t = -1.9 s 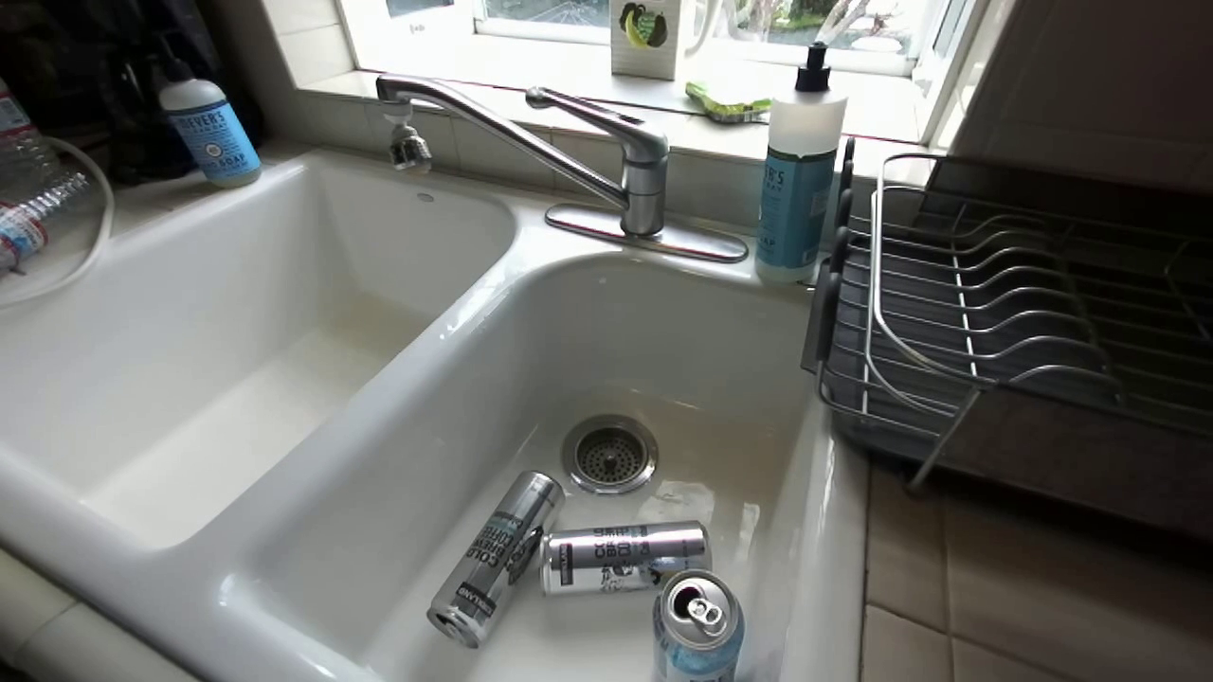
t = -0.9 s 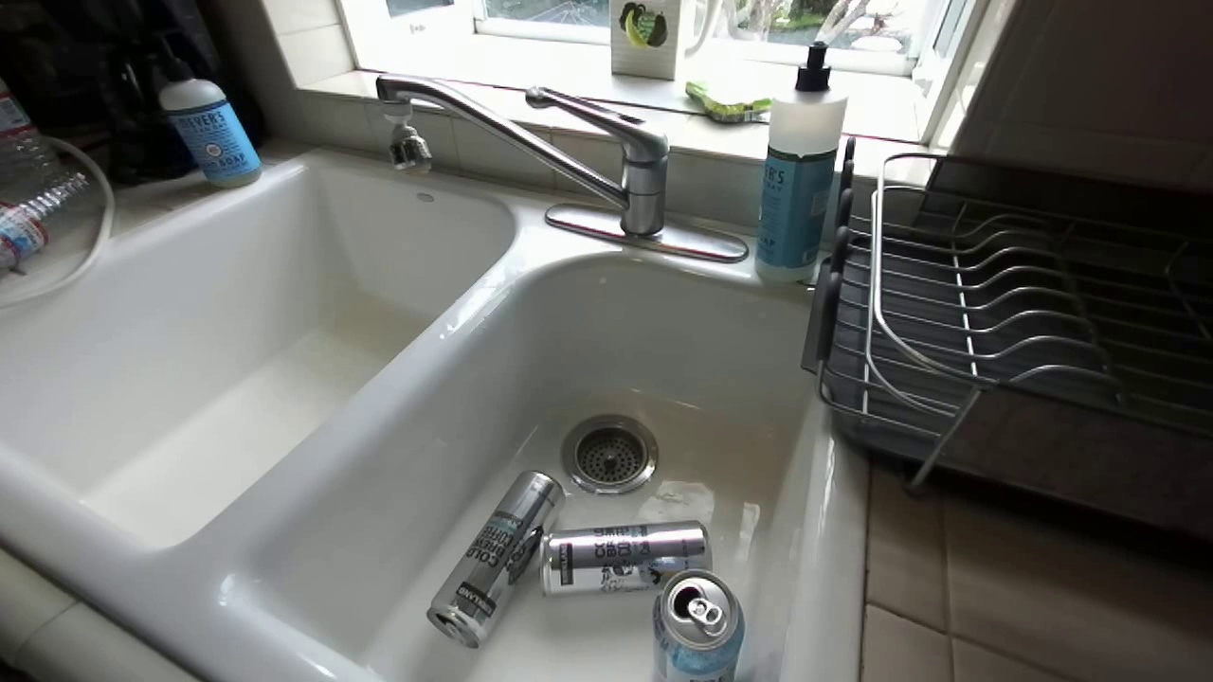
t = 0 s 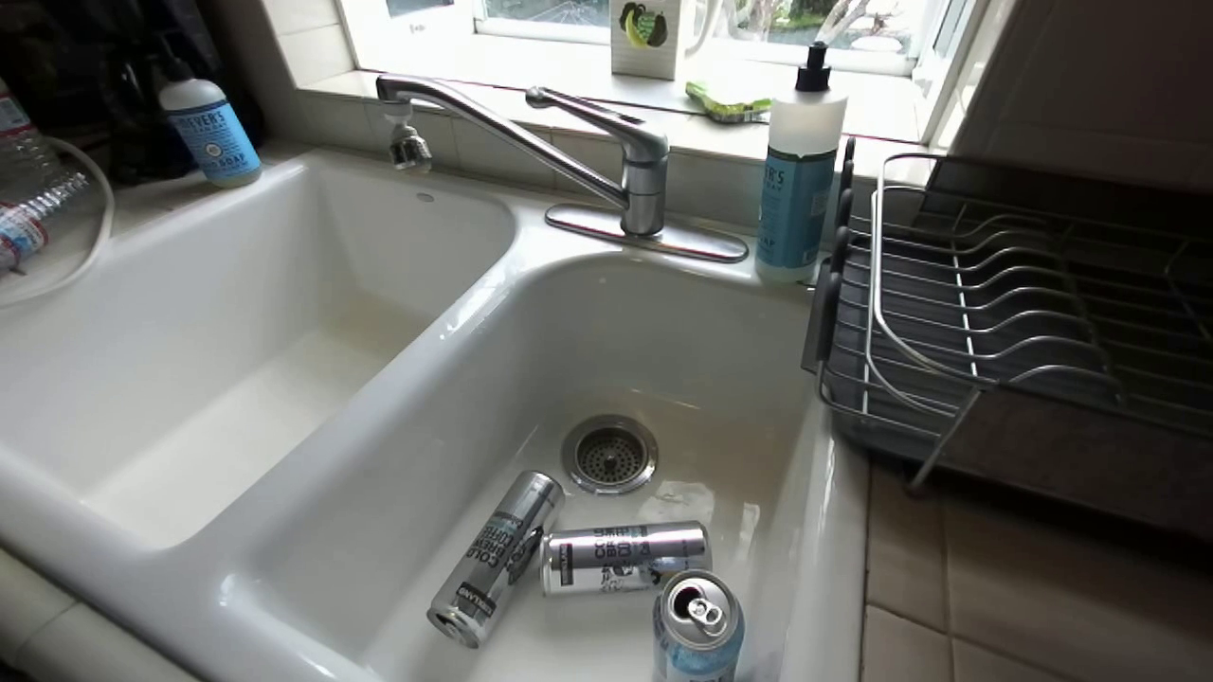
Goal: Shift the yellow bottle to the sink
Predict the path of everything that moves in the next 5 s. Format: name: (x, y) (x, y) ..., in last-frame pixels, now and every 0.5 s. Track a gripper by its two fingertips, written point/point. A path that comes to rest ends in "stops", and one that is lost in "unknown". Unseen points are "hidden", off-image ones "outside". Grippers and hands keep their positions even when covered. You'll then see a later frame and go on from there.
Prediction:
yellow spray bottle: hidden hidden hidden hidden hidden hidden hidden hidden hidden (343, 4) (369, 5)

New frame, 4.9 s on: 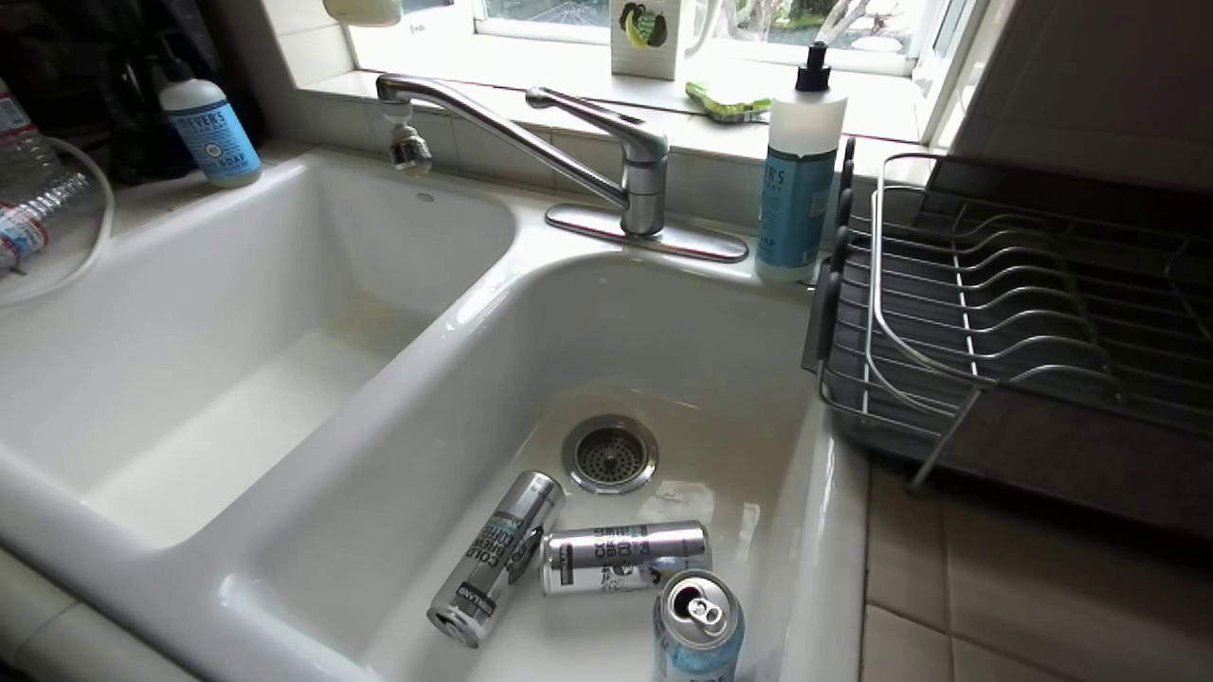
yellow spray bottle: (362, 4) (408, 12) (389, 23) (395, 33) (406, 42) (440, 54) (464, 65) (479, 80) (492, 88) (505, 93) (515, 100)
gripper: outside outside outside (421, 16)/(387, 25) (427, 31)/(401, 37) (459, 48)/(438, 54) (482, 66)/(463, 70) (493, 89)/(480, 91) (507, 90)/(494, 92) (520, 106)/(507, 108) (526, 120)/(514, 121)

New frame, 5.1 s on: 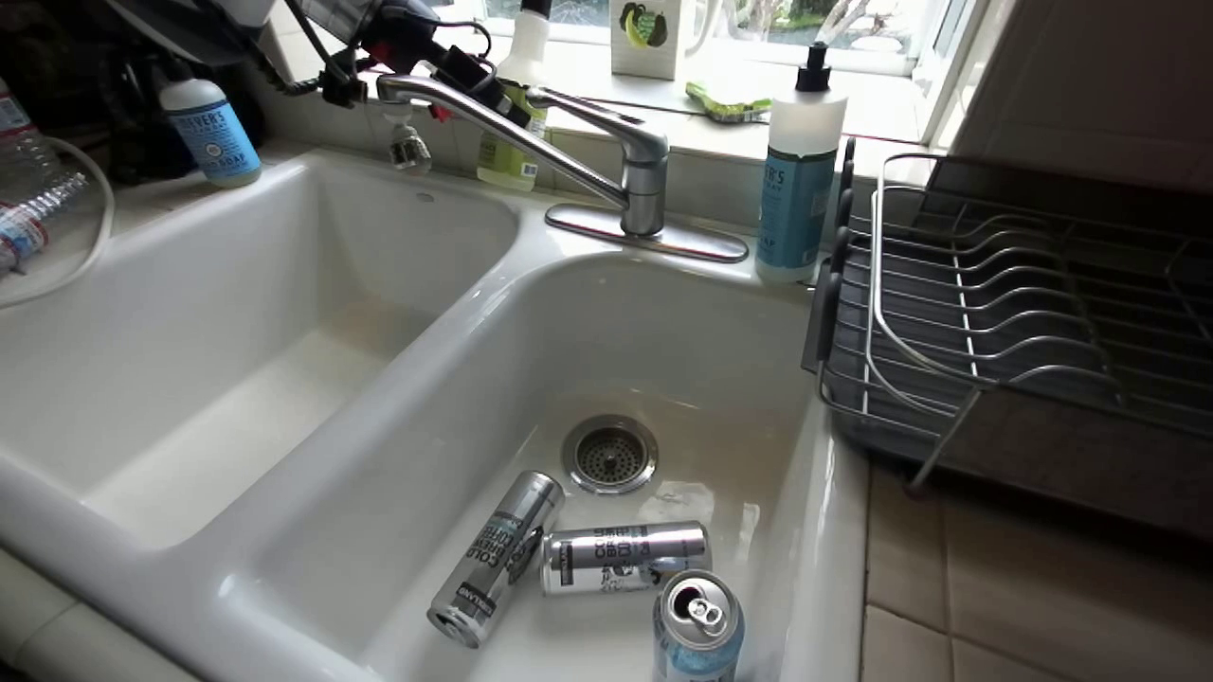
gripper: (529, 122)/(516, 122) (542, 126)/(528, 127) (545, 129)/(531, 129) (546, 122)/(527, 123) (545, 117)/(526, 118) (532, 134)/(514, 134) (520, 146)/(502, 145) (500, 160)/(482, 157) (472, 156)/(456, 154) (423, 123)/(411, 122) (373, 58)/(361, 63)

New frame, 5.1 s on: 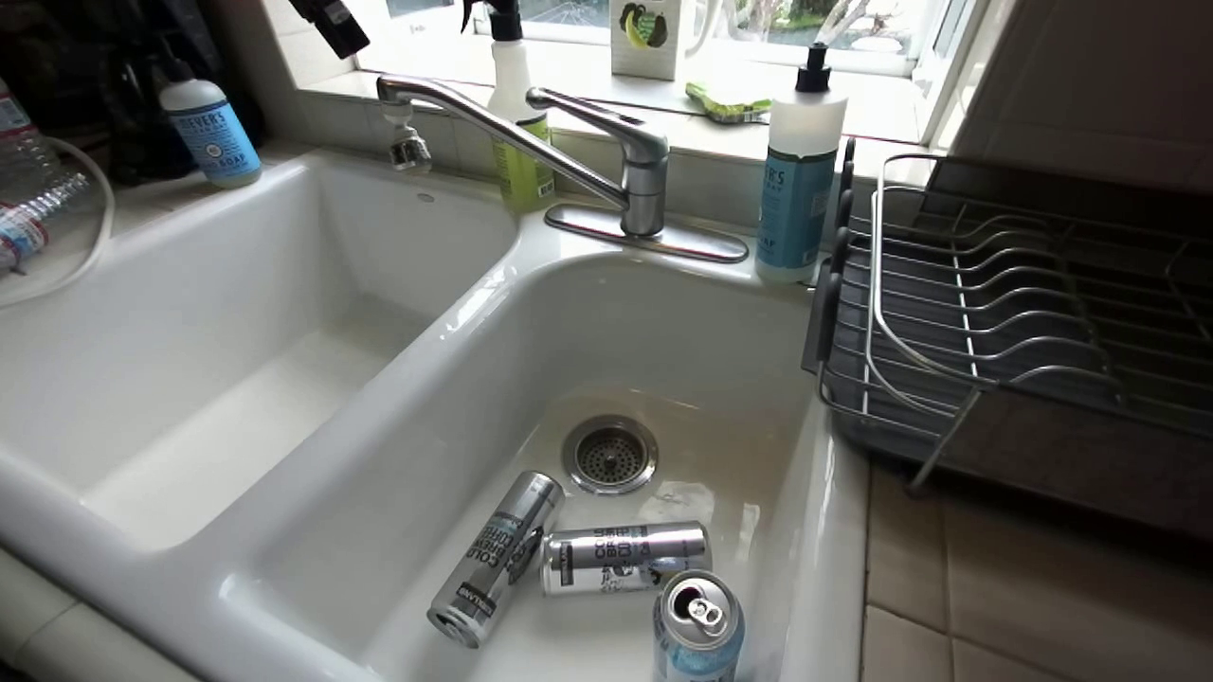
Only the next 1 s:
gripper: (366, 46)/(355, 53) outside outside

